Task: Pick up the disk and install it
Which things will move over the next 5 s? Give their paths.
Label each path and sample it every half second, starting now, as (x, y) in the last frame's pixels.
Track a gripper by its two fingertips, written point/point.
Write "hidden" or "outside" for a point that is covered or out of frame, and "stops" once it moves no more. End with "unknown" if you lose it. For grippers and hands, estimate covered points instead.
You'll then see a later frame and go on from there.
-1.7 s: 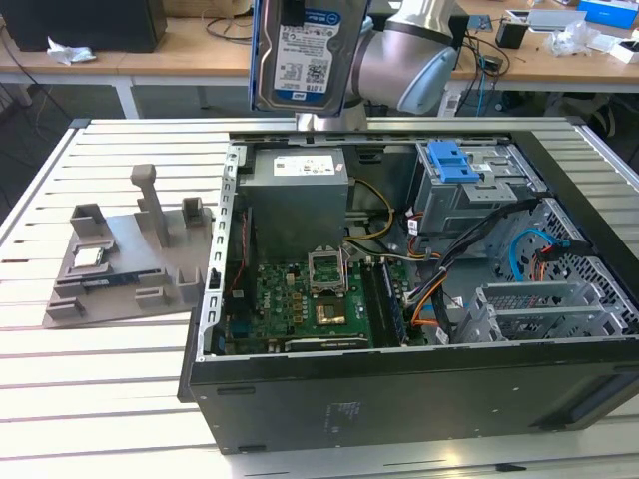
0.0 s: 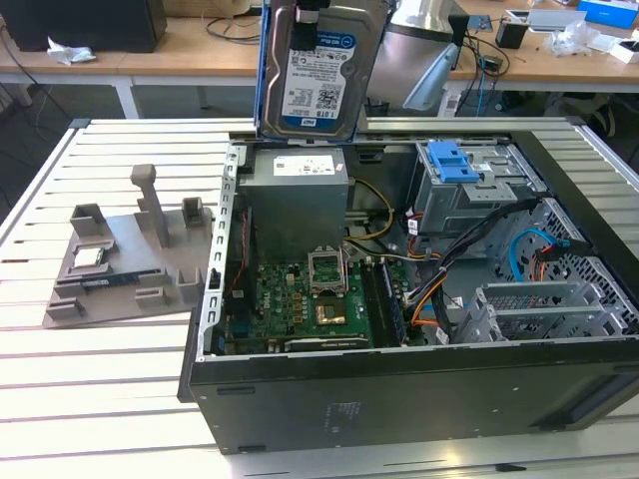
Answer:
hard disk in blue caddy: (316, 68) (322, 73) (332, 78) (347, 82) (362, 85) (377, 89) (402, 90) (426, 91) (444, 97) (451, 104) (456, 109)
black two-finger gripper: (304, 48)/(304, 37) (309, 53)/(309, 42) (318, 58)/(317, 47) (332, 63)/(332, 52) (347, 68)/(346, 57) (362, 73)/(360, 62) (389, 75)/(386, 63) (416, 76)/(412, 64) (434, 84)/(430, 72) (440, 91)/(436, 79) (445, 97)/(441, 85)

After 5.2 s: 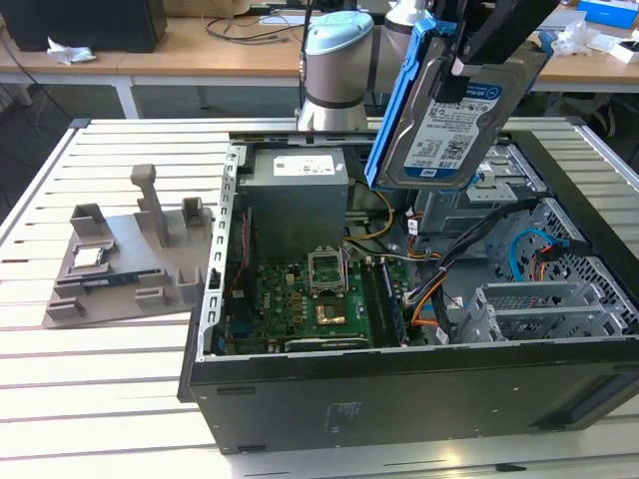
hard disk in blue caddy: (458, 111) (464, 116) (471, 123) (481, 132) (491, 142) (501, 151) (510, 162) (518, 174) (527, 184) (536, 194) (545, 204)
black two-finger gripper: (447, 100)/(442, 87) (453, 106)/(448, 93) (460, 114)/(455, 101) (471, 124)/(465, 110) (481, 134)/(475, 120) (491, 145)/(484, 130) (501, 158)/(493, 142) (510, 171)/(503, 154) (521, 183)/(513, 166) (532, 194)/(524, 176) (544, 204)/(535, 186)

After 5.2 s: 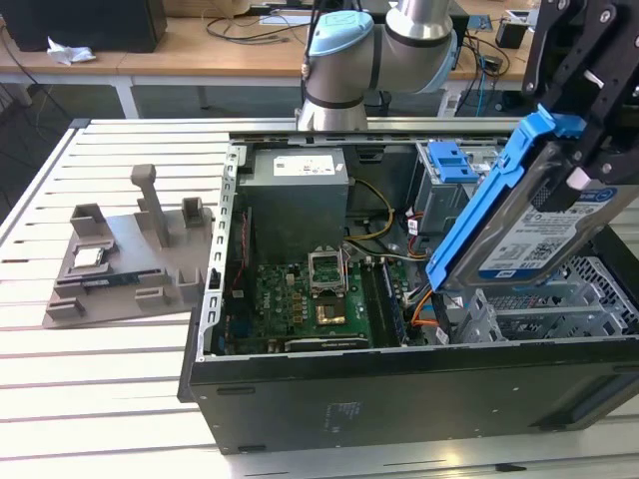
hard disk in blue caddy: (549, 208) (564, 214) (580, 219) (592, 223) (602, 226) (609, 222) (624, 221) (637, 222) (637, 224) (637, 227) (637, 229)
black two-finger gripper: (548, 209)/(539, 191) (565, 216)/(555, 198) (582, 220)/(572, 202) (595, 223)/(584, 205) (604, 226)/(593, 208) (610, 221)/(599, 203) (626, 220)/(616, 202) (637, 220)/(637, 202) stops

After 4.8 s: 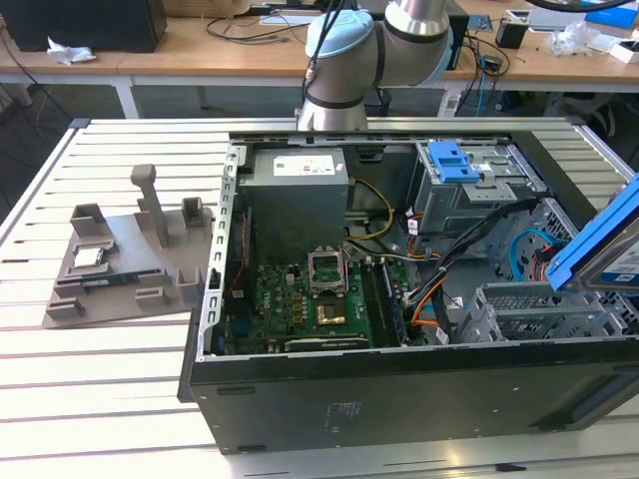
black two-finger gripper: (637, 223)/(637, 205) (637, 224)/(637, 206) (637, 226)/(637, 208) (637, 228)/(637, 210) (637, 226)/(637, 208) (637, 225)/(637, 207) (637, 224)/(637, 206) (637, 223)/(631, 205) (635, 222)/(624, 204) (628, 222)/(616, 204) (636, 223)/(625, 205)

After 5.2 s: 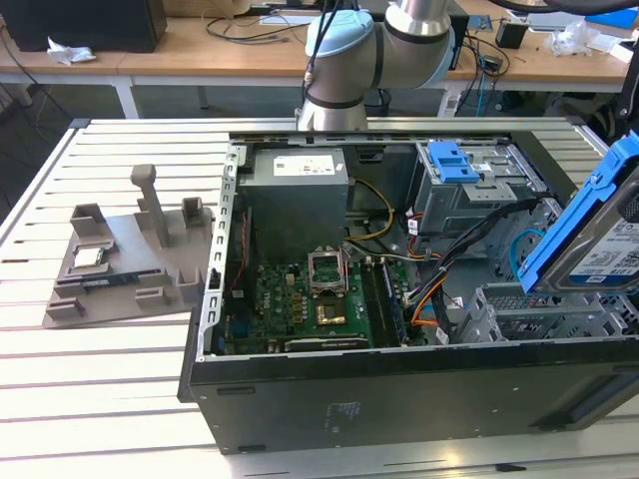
hard disk in blue caddy: (637, 226) (637, 226) (637, 226) (637, 227) (630, 231) (624, 235) (615, 237) (605, 237) (600, 238) (596, 239) (595, 241)
black two-finger gripper: (637, 224)/(628, 206) (637, 224)/(629, 206) (635, 223)/(625, 205) (629, 223)/(617, 205) (622, 227)/(611, 209) (616, 231)/(605, 213) (607, 234)/(596, 216) (597, 234)/(586, 216) (592, 234)/(582, 216) (588, 235)/(578, 217) (587, 237)/(577, 219)

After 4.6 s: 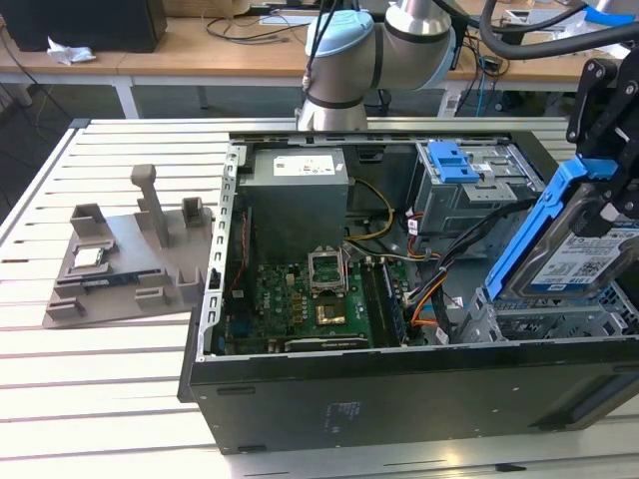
hard disk in blue caddy: (596, 239) (594, 241) (592, 244) (589, 248) (586, 253) (583, 256) (580, 261) (577, 264) (574, 267) stops
black two-finger gripper: (588, 236)/(578, 218) (586, 237)/(576, 219) (584, 240)/(574, 223) (581, 244)/(571, 227) (578, 249)/(568, 232) (575, 252)/(565, 236) (572, 257)/(562, 240) (569, 262)/(560, 245) (566, 265)/(557, 249) stops

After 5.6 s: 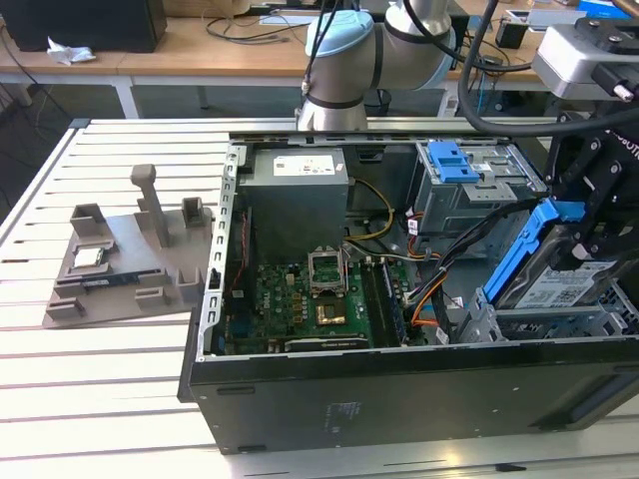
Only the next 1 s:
hard disk in blue caddy: (572, 270) (579, 261) (583, 255)
black two-finger gripper: (564, 268)/(555, 251) (572, 258)/(562, 241) (576, 251)/(566, 235)

